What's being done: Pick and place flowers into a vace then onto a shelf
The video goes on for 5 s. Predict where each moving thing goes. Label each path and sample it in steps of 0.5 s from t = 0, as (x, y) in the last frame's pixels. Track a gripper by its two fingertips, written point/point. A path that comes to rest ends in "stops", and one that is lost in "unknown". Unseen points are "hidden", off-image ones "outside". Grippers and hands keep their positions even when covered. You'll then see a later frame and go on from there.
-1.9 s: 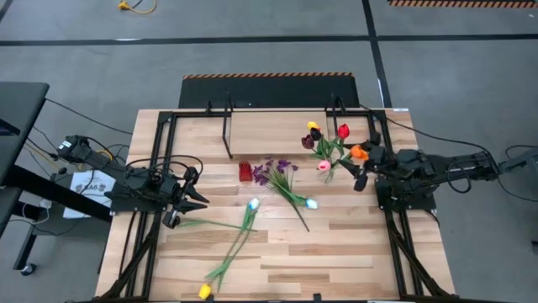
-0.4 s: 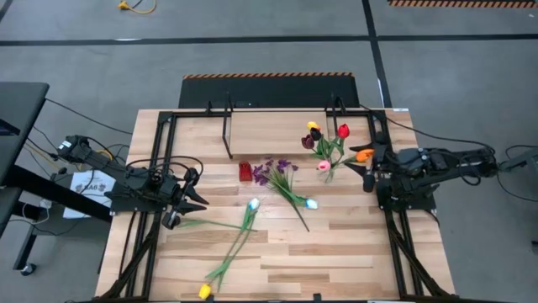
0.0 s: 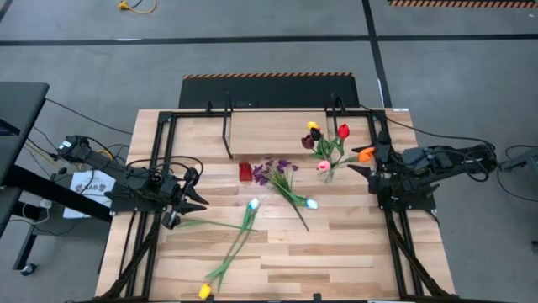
robot's left gripper: (208, 204)/(207, 208) (208, 204)/(207, 208) (208, 204)/(207, 208) (208, 204)/(207, 208) (208, 204)/(207, 208) (208, 205)/(207, 208) (207, 208)/(206, 211) (206, 211)/(204, 214) (205, 210)/(203, 214) (202, 215)/(200, 218) (202, 215)/(200, 218)
robot's right gripper: (347, 165)/(351, 151) (354, 158)/(358, 144) (359, 153)/(362, 138) (372, 178)/(364, 161) (357, 225)/(345, 209) (343, 251)/(336, 233) (312, 249)/(311, 232) (298, 238)/(302, 223) (292, 245)/(295, 231) (273, 260)/(275, 244) (262, 256)/(264, 241)

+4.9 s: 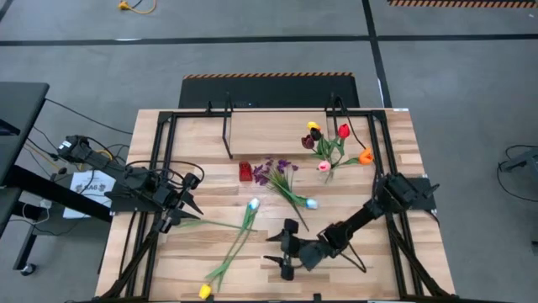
black tulip: (208, 224) (208, 224) (208, 224) (208, 224) (208, 224) (208, 224) (210, 221) (220, 214) (230, 208) (228, 216) (215, 239)
blue and white tulip: (243, 228) (243, 228) (243, 228) (243, 228) (243, 228) (243, 228) (244, 226) (247, 218) (251, 210) (245, 203) (242, 202)
robot's right gripper: (265, 256)/(266, 241) (260, 251)/(261, 236) (259, 243)/(261, 229) (254, 244)/(257, 230) (252, 240)/(255, 226) (255, 233)/(257, 226) (258, 228)/(258, 228) (266, 230)/(266, 230) (279, 221)/(279, 221) (275, 228)/(275, 228) (269, 241)/(269, 241)

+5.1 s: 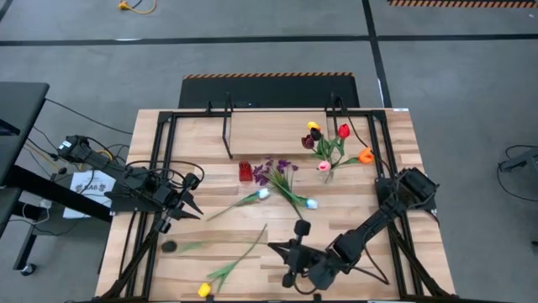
black tulip: (213, 244) (204, 259) (194, 229) (183, 200) (179, 188) (180, 189) (181, 190) (181, 191) (184, 191) (199, 204) (217, 219)
robot's left gripper: (202, 214)/(200, 218) (203, 213)/(201, 216) (198, 205)/(197, 209) (190, 199)/(188, 203) (189, 195)/(188, 199) (192, 190)/(191, 194) (191, 189)/(190, 194) (189, 188)/(187, 192) (191, 189)/(191, 189) (206, 207)/(206, 207) (226, 222)/(226, 222)
robot's right gripper: (269, 244)/(269, 244) (267, 253)/(267, 253) (252, 230)/(252, 230) (245, 203)/(245, 203) (245, 204)/(245, 204) (245, 205)/(245, 205) (245, 206)/(245, 206) (246, 208)/(246, 208) (247, 209)/(247, 209) (244, 211)/(248, 206) (234, 227)/(236, 218)

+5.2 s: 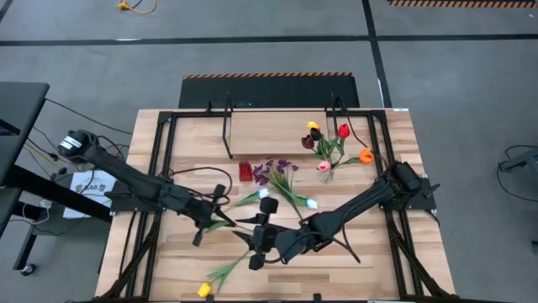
black tulip: (224, 226) (236, 229) (239, 227) (240, 226) (240, 226) (240, 226) (246, 232) (256, 248) (300, 266) (342, 240) (372, 185)
robot's left gripper: (237, 226)/(237, 226) (248, 229)/(248, 229) (249, 228)/(249, 228) (249, 225)/(249, 225) (249, 226)/(249, 226) (248, 226)/(248, 226) (249, 226)/(246, 233) (239, 211)/(237, 220) (204, 191)/(201, 199) (207, 193)/(204, 201) (211, 188)/(210, 197)
robot's right gripper: (233, 230)/(236, 220) (236, 237)/(237, 228) (236, 232)/(237, 223) (239, 237)/(241, 228) (236, 227)/(237, 219) (237, 224)/(237, 223) (238, 224)/(238, 224) (247, 244)/(247, 244) (285, 269)/(285, 269) (331, 233)/(331, 233) (375, 176)/(375, 176)

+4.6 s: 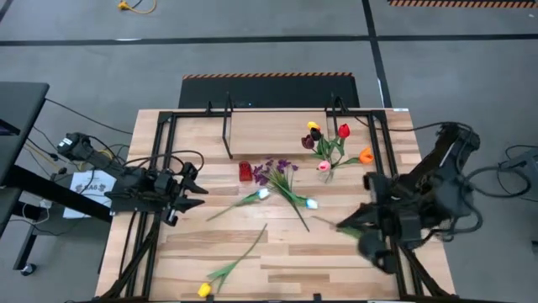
black tulip: (351, 233) (377, 173) (399, 135) (413, 128) (424, 117) (402, 141) (401, 157) (378, 208) (383, 190) (387, 171) (378, 147)
robot's left gripper: (208, 194)/(205, 202) (210, 186)/(209, 194) (207, 182)/(206, 191) (205, 181)/(205, 190) (203, 179)/(204, 188) (205, 181)/(206, 190) (207, 183)/(207, 192) (209, 189)/(209, 198) stops
robot's right gripper: (337, 229)/(337, 229) (376, 166)/(376, 166) (390, 133)/(390, 133) (408, 130)/(408, 130) (419, 115)/(419, 115) (399, 133)/(399, 133) (395, 155)/(395, 155) (363, 228)/(363, 228) (342, 218)/(342, 218) (373, 167)/(373, 167) (374, 147)/(374, 147)

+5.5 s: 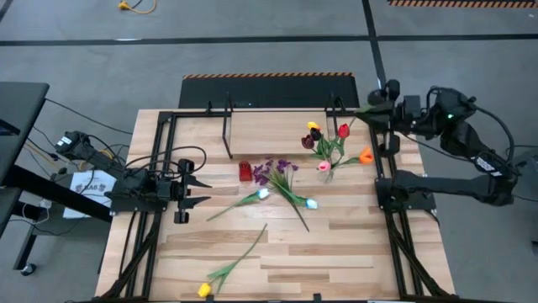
black tulip: (358, 120) (353, 126) (348, 133) (343, 140) (341, 141) (338, 143) (334, 145) (334, 146) (332, 148) (327, 152) (324, 154)
robot's right gripper: (353, 113)/(353, 113) (351, 121)/(351, 121) (348, 127)/(348, 127) (341, 132)/(341, 132) (340, 133)/(340, 133) (336, 135)/(336, 135) (333, 134)/(333, 134) (336, 133)/(336, 133) (332, 138)/(334, 134) (332, 144)/(335, 137) (332, 149)/(336, 137)

